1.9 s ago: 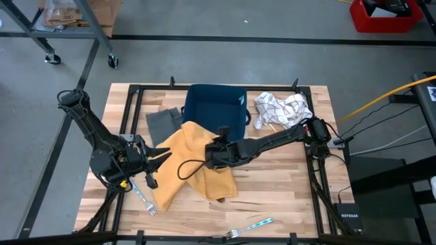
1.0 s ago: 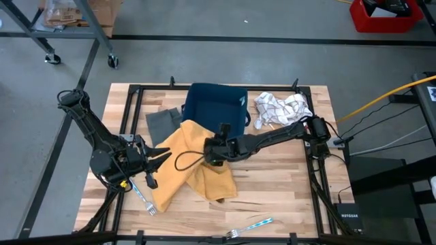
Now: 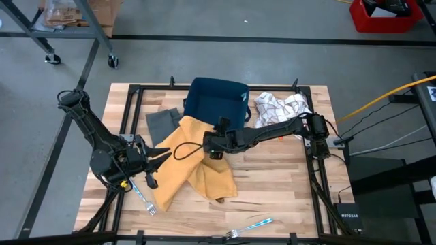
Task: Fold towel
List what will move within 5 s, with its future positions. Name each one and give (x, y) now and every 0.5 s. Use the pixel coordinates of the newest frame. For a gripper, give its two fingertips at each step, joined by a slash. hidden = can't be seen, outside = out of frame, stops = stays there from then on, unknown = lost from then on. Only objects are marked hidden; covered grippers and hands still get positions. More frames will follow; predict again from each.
robot's left gripper: (170, 149)/(171, 153) (170, 149)/(171, 153) (170, 149)/(171, 153) (172, 157)/(173, 161) (186, 188)/(185, 191) (186, 201)/(187, 203) (171, 174)/(171, 174) (162, 156)/(162, 156) (160, 153)/(160, 154) (159, 149)/(161, 156) (165, 150)/(167, 156)
robot's right gripper: (211, 138)/(213, 129) (211, 138)/(212, 133) (211, 135)/(211, 135) (201, 120)/(201, 119) (199, 116)/(199, 116) (209, 121)/(209, 121) (228, 140)/(228, 139) (229, 154)/(230, 153) (223, 154)/(223, 154) stops

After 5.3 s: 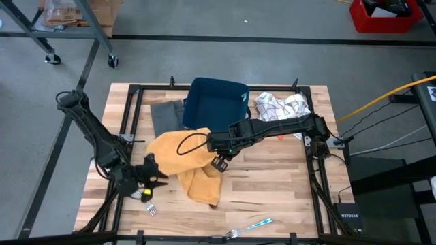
robot's left gripper: (168, 178)/(168, 184) (171, 179)/(172, 183) (164, 158)/(166, 162) (163, 134)/(165, 138) (163, 129)/(166, 132) (163, 136)/(168, 142) (163, 145)/(166, 151) (159, 142)/(162, 148) (161, 143)/(162, 144) (163, 145)/(163, 145) (165, 155)/(165, 155)

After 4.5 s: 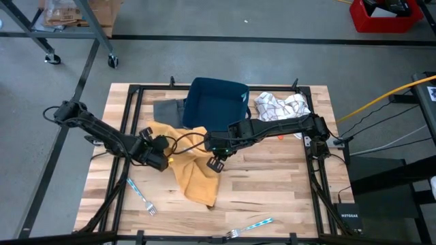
orange towel: (189, 160) (189, 163) (190, 167) (190, 168) (189, 168) (189, 168) (189, 168) (189, 166) (189, 164) (197, 149) (203, 121)
robot's left gripper: (163, 145)/(163, 145) (165, 155)/(165, 155) (165, 158)/(165, 160) (163, 163)/(164, 165) (157, 161)/(157, 168) (158, 161)/(159, 167) (159, 160)/(160, 166) (155, 156)/(155, 156) (158, 145)/(158, 145) (165, 119)/(165, 119) (159, 78)/(159, 78)
robot's right gripper: (216, 154)/(216, 153) (216, 151)/(216, 151) (216, 153)/(216, 152) (216, 153)/(216, 152) (216, 153)/(216, 152) (216, 153)/(216, 152) (216, 153)/(216, 152) (216, 148)/(216, 148) (217, 124)/(217, 124) (222, 102)/(222, 101) (237, 69)/(237, 69)

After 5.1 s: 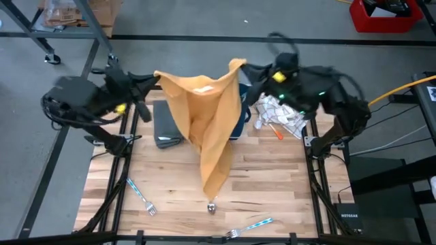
orange towel: (204, 116) (204, 117) (203, 117) (196, 132) (197, 154) (199, 154) (198, 145) (198, 137) (198, 133) (206, 146) (208, 140)
robot's left gripper: (159, 74)/(159, 74) (142, 66)/(142, 66) (116, 74)/(116, 74) (104, 124)/(104, 124) (81, 133)/(81, 133) (131, 95)/(131, 95) (142, 83)/(142, 83) (148, 86)/(148, 86) (127, 93)/(127, 93) (103, 122)/(103, 122) (109, 92)/(109, 92)
robot's right gripper: (241, 64)/(242, 63) (265, 57)/(265, 57) (289, 65)/(289, 65) (289, 105)/(288, 105) (300, 120)/(299, 120) (254, 111)/(254, 111) (245, 87)/(245, 87) (253, 88)/(253, 87) (260, 106)/(260, 106) (308, 115)/(307, 115) (298, 87)/(298, 87)

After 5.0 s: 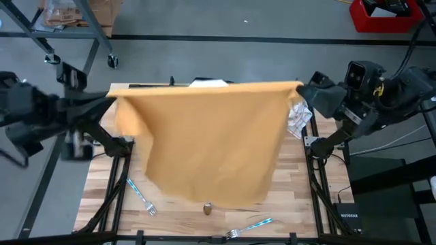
orange towel: (208, 140) (208, 136) (208, 143) (208, 156) (208, 163) (211, 177) (215, 198) (215, 196) (214, 190) (214, 187) (215, 185)
robot's left gripper: (109, 92)/(109, 92) (140, 71)/(140, 71) (155, 86)/(155, 86) (160, 141)/(160, 141) (161, 180)/(161, 180) (159, 215)/(159, 215) outside (165, 241)/(165, 241) (175, 209)/(175, 209) (176, 185)/(176, 185) (175, 170)/(175, 170)
robot's right gripper: (298, 87)/(298, 87) (269, 88)/(269, 87) (258, 98)/(258, 98) (257, 150)/(257, 149) (264, 177)/(264, 177) (269, 206)/(270, 206) (280, 231)/(280, 230) (276, 229)/(276, 229) (266, 181)/(266, 180) (264, 168)/(264, 168) (259, 157)/(259, 157)

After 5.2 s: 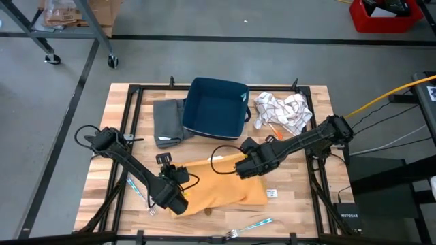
orange towel: (216, 184) (216, 185) (216, 185) (216, 184) (216, 183) (217, 182) (219, 181) (221, 181) (224, 180) stops
orange-handled spoon: (207, 196) (207, 196) (207, 196) (207, 196) (207, 196) (207, 196) (212, 195) (218, 194) (224, 193) (224, 193) hidden
robot's left gripper: (173, 167)/(173, 167) (176, 169)/(176, 169) (174, 161)/(174, 161) (172, 156)/(174, 161) (170, 184)/(171, 188) (179, 201)/(179, 204) (184, 207)/(185, 208) (200, 221)/(200, 222) (208, 213)/(208, 214) (195, 192)/(194, 193) (186, 189)/(181, 193)
robot's right gripper: (256, 154)/(256, 154) (257, 160)/(257, 160) (251, 155)/(252, 154) (254, 155)/(259, 150) (258, 175)/(264, 169) (251, 190)/(257, 185) (258, 185)/(264, 180) (261, 162)/(267, 157) (267, 161)/(272, 156) (242, 183)/(251, 180) (215, 221)/(221, 215)

